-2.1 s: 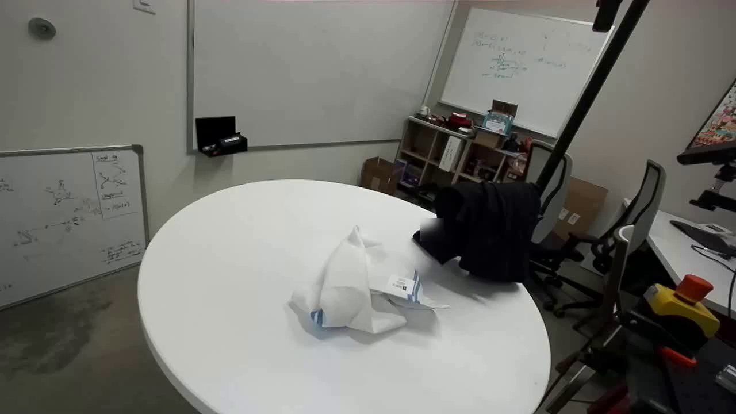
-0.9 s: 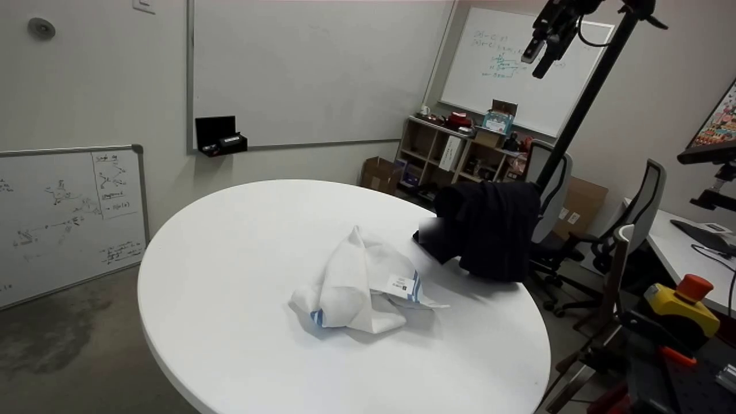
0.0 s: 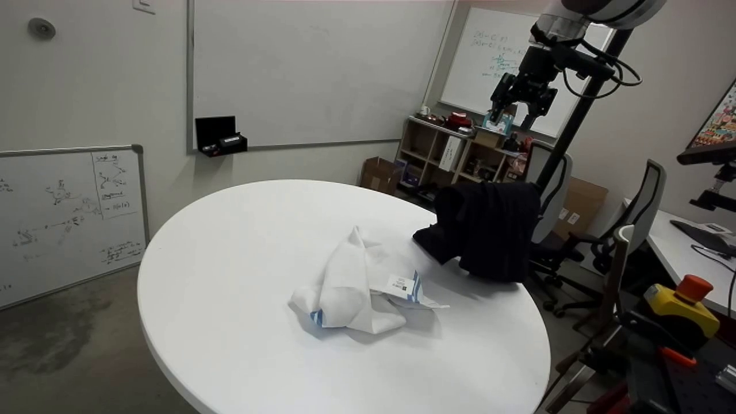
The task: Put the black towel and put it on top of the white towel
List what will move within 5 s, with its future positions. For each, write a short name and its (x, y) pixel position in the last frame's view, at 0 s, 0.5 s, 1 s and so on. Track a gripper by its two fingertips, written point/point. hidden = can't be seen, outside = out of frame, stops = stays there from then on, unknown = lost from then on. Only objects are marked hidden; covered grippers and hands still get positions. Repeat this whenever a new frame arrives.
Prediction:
gripper: (520, 131)/(493, 125) (531, 142)/(502, 137) (521, 153)/(489, 146) (504, 171)/(470, 163) (492, 185)/(458, 178) (483, 187)/(467, 184) (475, 186)/(474, 186) (475, 186)/(474, 186) (470, 180)/(469, 179) (475, 171)/(467, 169) (498, 177)/(471, 170)

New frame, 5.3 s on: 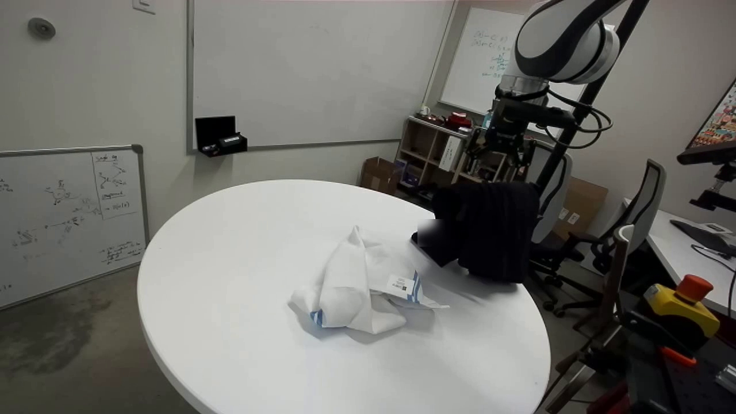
black towel: (483, 230) (483, 230) (482, 229) (481, 228) (475, 204) (476, 168) (499, 150) (527, 181) (556, 228) (541, 252) (495, 261)
gripper: (506, 182)/(470, 175) (498, 188)/(476, 185) (491, 185)/(484, 184) (491, 183)/(485, 182) (497, 156)/(491, 154) (510, 90)/(505, 86) (538, 36)/(533, 29) (556, 64)/(555, 57) (582, 130)/(585, 127) (585, 160)/(592, 160) (542, 172)/(550, 174)

